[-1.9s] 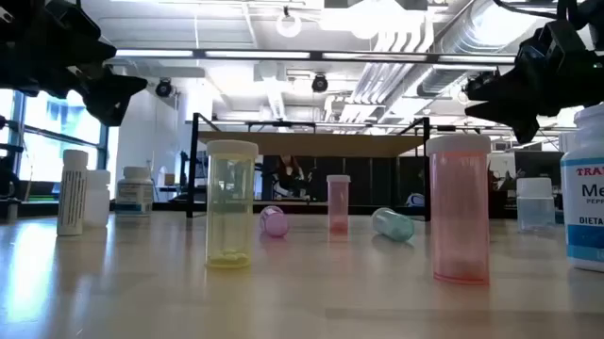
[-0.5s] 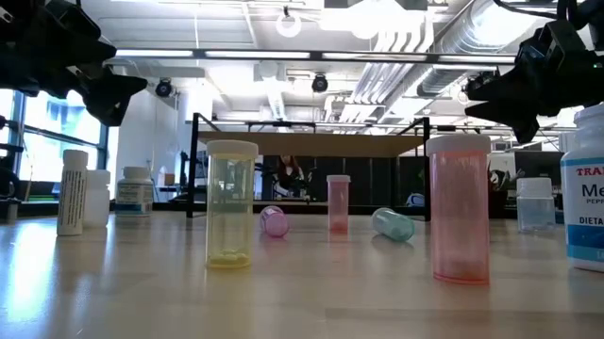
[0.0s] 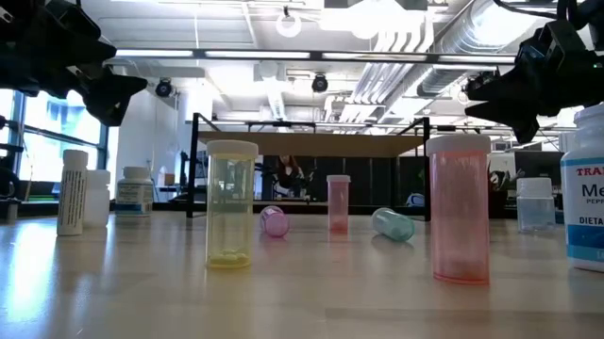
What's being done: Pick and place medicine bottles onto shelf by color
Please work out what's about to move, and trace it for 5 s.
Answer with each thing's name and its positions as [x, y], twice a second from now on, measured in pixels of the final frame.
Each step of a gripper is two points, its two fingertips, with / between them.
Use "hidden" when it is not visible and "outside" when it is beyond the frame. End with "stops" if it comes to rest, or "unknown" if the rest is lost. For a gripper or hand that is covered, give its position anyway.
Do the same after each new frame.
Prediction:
robot's right gripper: [467, 99]/[464, 113] [467, 100]/[464, 113] [467, 98]/[464, 112] [465, 95]/[463, 109] [463, 79]/[462, 96] [473, 17]/[470, 49] [471, 29]/[480, 60] [485, 81]/[511, 104] [502, 131]/[541, 140] [511, 176]/[554, 173] [514, 201]/[548, 195]

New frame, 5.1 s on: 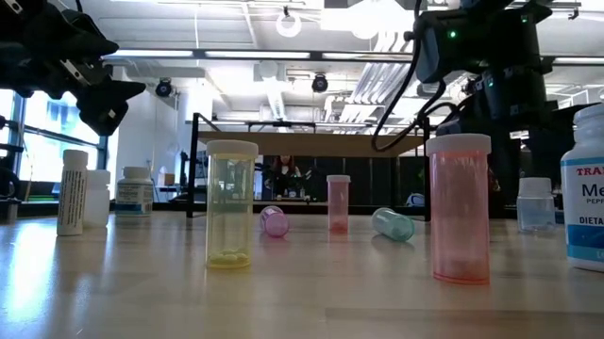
clear bottle with white cap: [536, 205] [526, 199] [471, 157] [404, 100] [389, 88] [387, 105] [391, 119] stops
robot's left gripper: [142, 87]/[116, 51] [142, 87]/[116, 51] [145, 89]/[120, 54] [150, 93]/[130, 60] [152, 94]/[134, 62] [158, 97]/[146, 66] [160, 98]/[151, 67] [161, 97]/[152, 67] [160, 98]/[153, 66] [163, 80]/[156, 44] [158, 52]/[158, 27]
robot's right gripper: [515, 200]/[546, 195] [528, 199]/[547, 196] [446, 147]/[465, 151] [377, 65]/[392, 74] [372, 56]/[382, 61] [384, 101]/[392, 105] [386, 117]/[393, 121] [385, 117]/[394, 121] [381, 116]/[393, 122] [364, 82]/[375, 88] [362, 63]/[372, 69]

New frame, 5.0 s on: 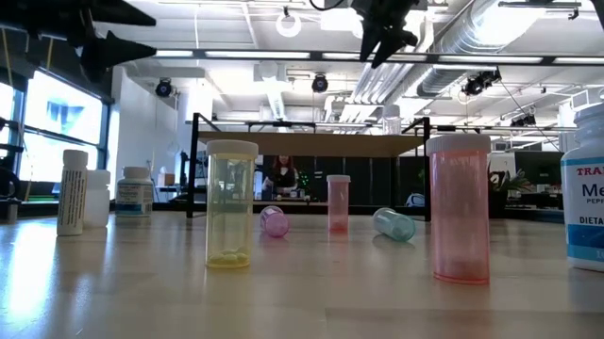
squat white labelled bottle: [135, 192] [135, 192] [135, 192] [135, 192] [135, 192] [134, 192] [135, 189] [146, 153] [179, 85] [212, 62] [224, 88]
robot's left gripper: [158, 52]/[158, 27] [144, 83]/[154, 73] [137, 124]/[149, 116] [129, 149]/[147, 144] [128, 163]/[147, 161] [128, 173]/[147, 173] [129, 176]/[142, 177] [139, 139]/[152, 139] [169, 61]/[183, 58] [220, 52]/[233, 49] [234, 98]/[247, 96]

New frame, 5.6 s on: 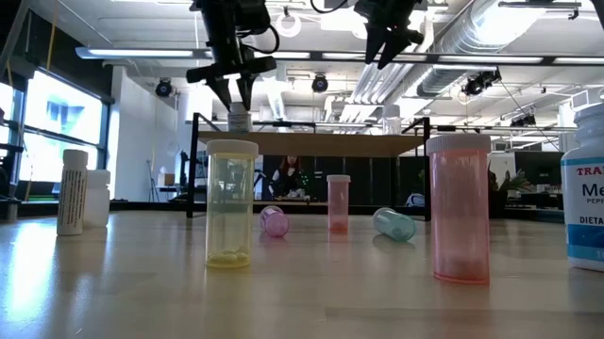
robot's left gripper: [233, 110]/[246, 109] [233, 112]/[249, 109] [233, 112]/[249, 109] [232, 108]/[248, 105] [239, 93]/[253, 87] [238, 69]/[248, 58] [230, 62]/[239, 42] [200, 81]/[205, 59] [185, 77]/[187, 54] [178, 87]/[180, 71] [179, 88]/[181, 72]
robot's right gripper: [367, 65]/[378, 70] [368, 65]/[379, 70] [368, 65]/[379, 70] [368, 65]/[379, 70] [366, 63]/[377, 69] [371, 54]/[379, 62] [390, 65]/[395, 74] [389, 73]/[399, 86] [344, 81]/[357, 98] [345, 146]/[349, 149] [332, 169]/[338, 169]

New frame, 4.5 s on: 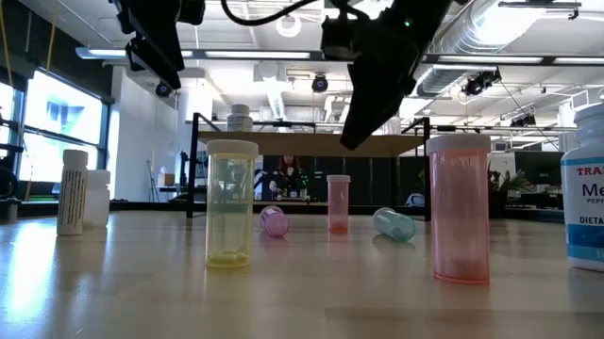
pink pill vial: [338, 204] [338, 204] [338, 204] [335, 196] [318, 150] [301, 90] [315, 94] [337, 115] [355, 131] stops
robot's left gripper: [178, 87]/[180, 71] [179, 88]/[181, 72] [180, 88]/[182, 74] [182, 89]/[185, 76] [182, 89]/[185, 76] [181, 88]/[182, 74] [181, 88]/[183, 73] [182, 89]/[186, 75] [187, 87]/[193, 73] stops
robot's right gripper: [345, 146]/[349, 149] [332, 169]/[338, 169] [334, 186]/[339, 185] [336, 186]/[338, 187] [313, 131]/[315, 133] [295, 71]/[298, 73] [333, 85]/[336, 86] [345, 105]/[348, 107] [353, 126]/[355, 126] stops

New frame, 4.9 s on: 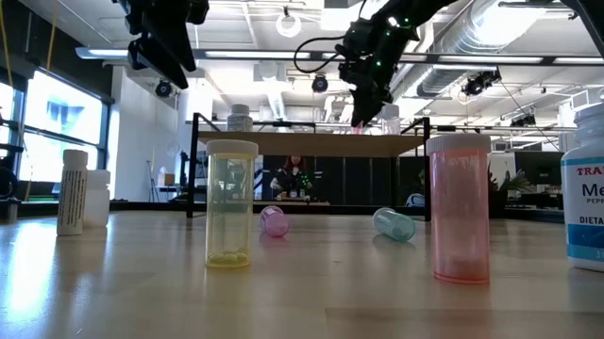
teal pill vial: hidden hidden hidden hidden hidden hidden hidden hidden hidden [53, 79] [155, 70]
robot's left gripper: [186, 87]/[192, 72] [184, 88]/[190, 70] [172, 77]/[169, 52] [91, 49]/[55, 4] outside outside outside outside outside [114, 53]/[100, 33] [202, 51]/[202, 43]
robot's right gripper: [353, 127]/[359, 128] [355, 114]/[362, 116] [360, 91]/[368, 94] [365, 63]/[373, 69] [361, 54]/[370, 62] [361, 51]/[369, 61] [368, 56]/[377, 65] stops

